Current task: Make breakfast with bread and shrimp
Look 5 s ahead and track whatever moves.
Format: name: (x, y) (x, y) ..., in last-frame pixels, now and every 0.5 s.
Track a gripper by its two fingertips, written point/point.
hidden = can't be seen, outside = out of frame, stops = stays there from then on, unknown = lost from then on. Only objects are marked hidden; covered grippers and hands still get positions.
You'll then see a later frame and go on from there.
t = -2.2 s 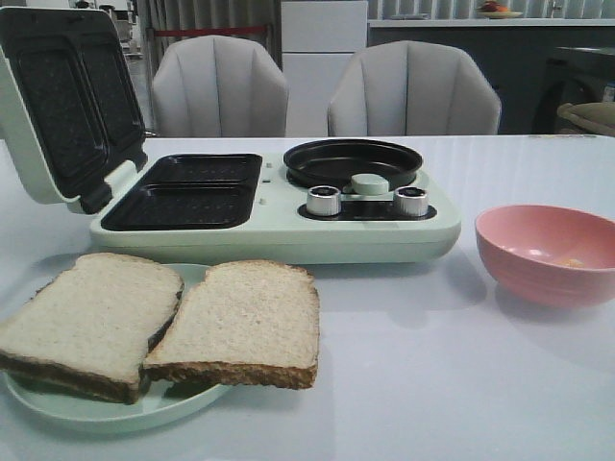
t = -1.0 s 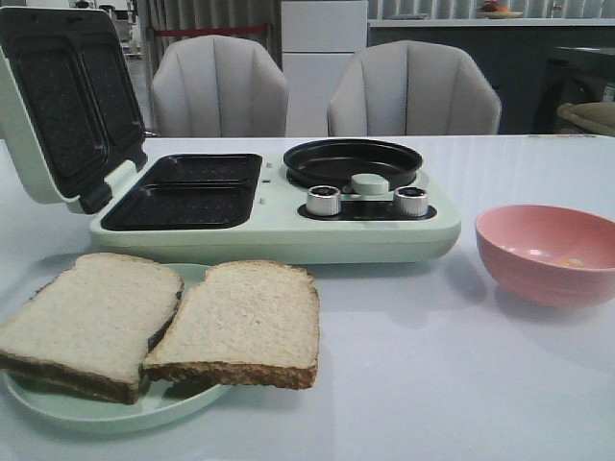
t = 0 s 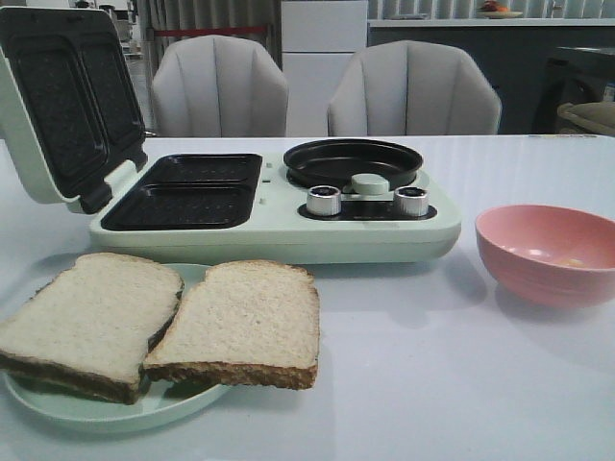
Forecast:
bread slice: (88, 325) (88, 325) (88, 325) (88, 325) (88, 325) (88, 325) (88, 324) (88, 322) (121, 240) (154, 157) (191, 93)
robot's left gripper: outside outside outside outside outside outside (24, 328)/outside (0, 329)/outside outside (72, 57)/(66, 84) (152, 50)/(152, 70)

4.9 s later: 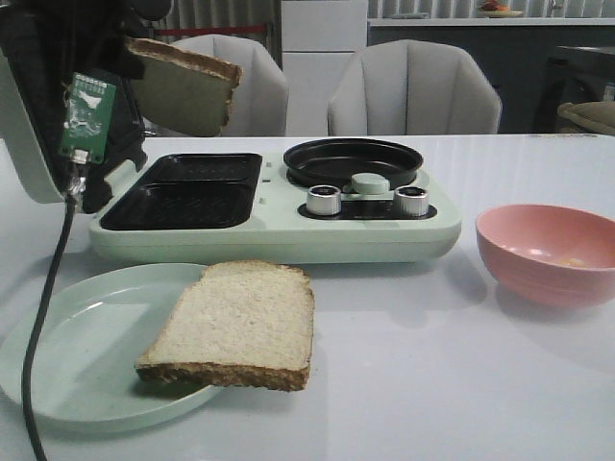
bread slice: (181, 88) (214, 118) (210, 145) (203, 154) (197, 156) (202, 169) stops
robot's left gripper: (138, 48)/(137, 69) (174, 111)/(175, 128) (169, 149)/(170, 165) (148, 163)/(150, 179) (144, 159)/(150, 187) (136, 134)/(156, 181) (105, 32)/(147, 77) outside outside outside outside

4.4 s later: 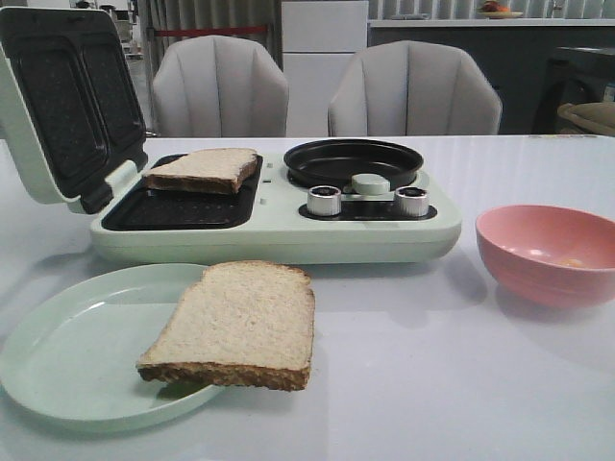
bread slice: (235, 325) (235, 325) (235, 325) (235, 325) (235, 325) (235, 325) (235, 325) (209, 302) (163, 244) (171, 179) (170, 189)
robot's right gripper: outside outside outside outside (602, 152)/outside (382, 250)/(444, 286) (296, 269)/(341, 307) (270, 286)/(294, 311) (212, 183)/(225, 201) (200, 128)/(214, 141) (200, 128)/(232, 149)

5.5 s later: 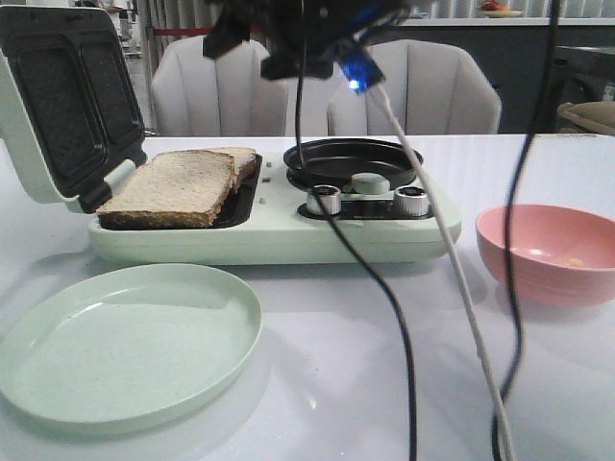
mint green sandwich maker lid: (69, 108) (69, 108) (69, 108) (69, 108) (69, 108) (69, 108) (69, 108) (69, 108) (69, 108) (69, 108) (94, 118)
robot's left gripper: outside outside outside outside outside outside outside outside outside outside (14, 48)/(24, 18)
robot's right gripper: (212, 39)/(259, 61) outside outside outside outside outside stops

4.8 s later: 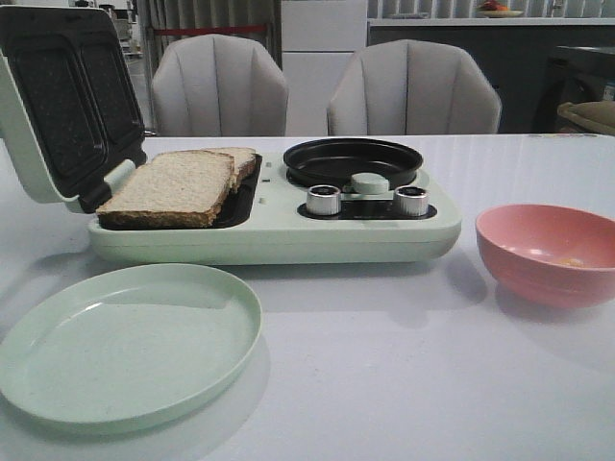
mint green sandwich maker lid: (69, 108) (135, 136) (179, 159) stops
robot's left gripper: outside/(0, 29) (121, 43)/(133, 15) (207, 140)/(229, 130) (199, 128)/(220, 118) outside outside outside stops

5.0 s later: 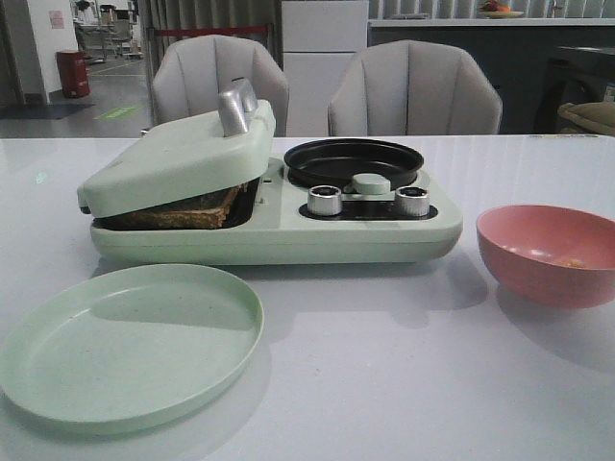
pink bowl: (551, 255) (550, 254) (548, 248) (544, 240) (518, 89) (419, 11) (378, 66) (352, 79) (354, 85) (360, 50) (366, 14)
shrimp: (569, 265) (569, 265) hidden (554, 249) (519, 101) (427, 37) (392, 110) (366, 123) (375, 133) (379, 148) (382, 163)
shrimp: hidden hidden hidden hidden hidden (394, 37) (366, 111) (341, 125) (349, 135) (347, 146) (344, 157)
robot's right gripper: outside outside (596, 217)/outside (585, 247)/(605, 252) (542, 93)/(558, 98) (456, 2)/(473, 4) (419, 52)/(435, 48) (383, 45)/(397, 35) (380, 45)/(392, 31) (392, 39)/(406, 30) outside

